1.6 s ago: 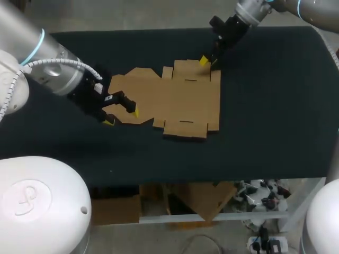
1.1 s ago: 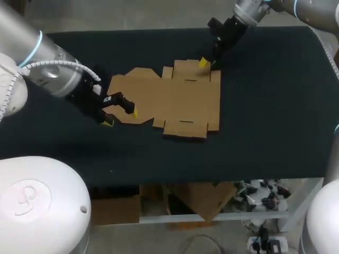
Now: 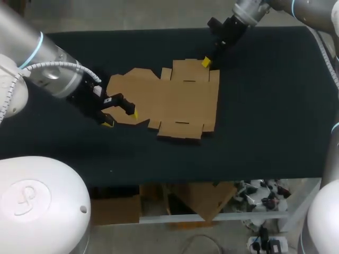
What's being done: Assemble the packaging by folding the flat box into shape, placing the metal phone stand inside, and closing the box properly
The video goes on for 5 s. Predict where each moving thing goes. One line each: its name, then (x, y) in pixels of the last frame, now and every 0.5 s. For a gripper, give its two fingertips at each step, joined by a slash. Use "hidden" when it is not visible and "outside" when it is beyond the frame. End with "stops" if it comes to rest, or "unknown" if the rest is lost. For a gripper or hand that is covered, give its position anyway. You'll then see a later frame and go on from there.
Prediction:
brown cardboard box blank: (165, 98) (168, 100) (171, 101) (172, 101) (172, 102) (172, 102) (172, 102) (172, 102) (171, 100) stops
left gripper: (137, 119)/(112, 127) (137, 120)/(113, 127) (138, 120)/(115, 127) (140, 121)/(116, 128) (141, 123)/(117, 129) (142, 123)/(118, 130) (142, 123)/(118, 130) (141, 125)/(117, 131) stops
right gripper: (204, 66)/(206, 67) (209, 69)/(211, 70) (214, 71)/(216, 72) (214, 70)/(219, 71) (213, 67)/(221, 69) (208, 66)/(217, 69) (205, 70)/(215, 71) (203, 73)/(209, 74) (204, 73)/(207, 74) (209, 72)/(211, 73) (213, 75)/(216, 76)

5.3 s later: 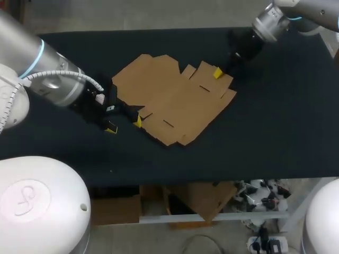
brown cardboard box blank: (172, 97) (173, 100) (173, 101) (173, 101) (173, 101) (173, 101) (174, 100) (176, 99) (178, 98) (179, 97) (180, 93)
right gripper: (215, 77)/(217, 78) (216, 79)/(222, 82) (217, 71)/(228, 79) (215, 73)/(227, 79) (214, 74)/(226, 79) (212, 76)/(223, 80) (213, 79)/(220, 81) (216, 79)/(221, 80) (219, 79)/(222, 80) (222, 80)/(225, 81) (224, 83)/(226, 84)

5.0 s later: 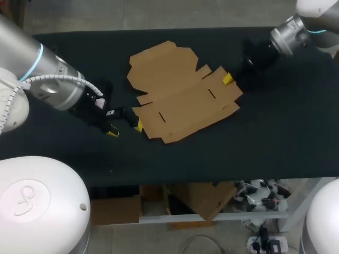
brown cardboard box blank: (180, 93) (181, 92) (180, 97) (180, 99) (180, 99) stops
left gripper: (141, 132)/(118, 137) (140, 133)/(117, 137) (139, 134)/(117, 138) (140, 134)/(117, 138) (141, 133)/(118, 137) (135, 133)/(114, 138) (131, 134)/(110, 138) (132, 134)/(111, 138) (134, 133)/(112, 138) (135, 133)/(114, 138) (137, 133)/(115, 138)
right gripper: (224, 83)/(226, 84) (225, 86)/(227, 88) (224, 92)/(226, 94) (225, 88)/(235, 99) (224, 85)/(237, 97) (222, 84)/(236, 96) (221, 85)/(235, 97) (220, 87)/(235, 98) (219, 87)/(234, 99) (221, 91)/(230, 97) (222, 96)/(228, 100)

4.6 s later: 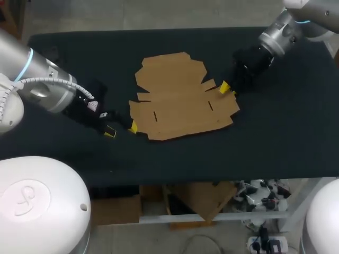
brown cardboard box blank: (180, 99) (180, 102) (179, 105) (179, 106) (180, 106) (181, 110) (180, 114) (180, 114) stops
left gripper: (136, 133)/(114, 138) (137, 133)/(116, 138) (139, 134)/(117, 138) (140, 134)/(118, 138) (140, 134)/(118, 138) (142, 136)/(120, 138) (143, 136)/(121, 138) stops
right gripper: (221, 92)/(229, 97) (223, 97)/(228, 100) (224, 102)/(227, 104) (224, 110)/(226, 112) (225, 112)/(227, 114) (227, 114)/(228, 116) (227, 113)/(234, 119) (224, 107)/(236, 119) (223, 109)/(236, 119) (225, 114)/(233, 120) (226, 118)/(231, 121)

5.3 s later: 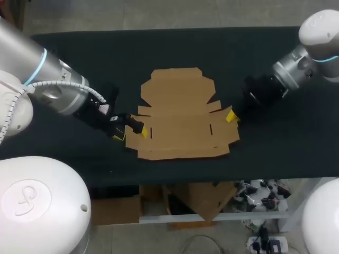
left gripper: (146, 138)/(123, 140) (146, 136)/(123, 139) (145, 131)/(122, 135) (137, 114)/(114, 119) (135, 106)/(113, 112) (130, 98)/(109, 105) (123, 99)/(114, 102) (120, 100)/(119, 102) (122, 102)/(121, 104) (125, 105)/(123, 106) (127, 107)/(126, 108)
right gripper: (227, 120)/(229, 122) (227, 120)/(233, 123) (228, 116)/(238, 124) (237, 101)/(251, 113) (235, 97)/(250, 110) (234, 93)/(247, 103) (237, 96)/(243, 101) (238, 99)/(240, 101) (236, 101)/(237, 103) (233, 103)/(234, 106) (230, 105)/(231, 107)

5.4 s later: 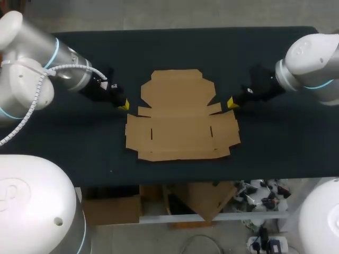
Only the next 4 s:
left gripper: (128, 108)/(127, 110) (131, 110)/(130, 111) (133, 112)/(132, 113) (136, 114)/(135, 115) (138, 114)/(137, 116) (139, 115)/(138, 116) (141, 115)/(140, 117) (144, 114)/(143, 116) (148, 114)/(147, 116)
right gripper: (228, 106)/(229, 108) (226, 107)/(227, 109) (224, 108)/(225, 110) (221, 108)/(223, 111) (220, 108)/(222, 110) (219, 108)/(220, 110) (217, 108)/(219, 110) (215, 107)/(217, 109) (212, 106)/(214, 108)

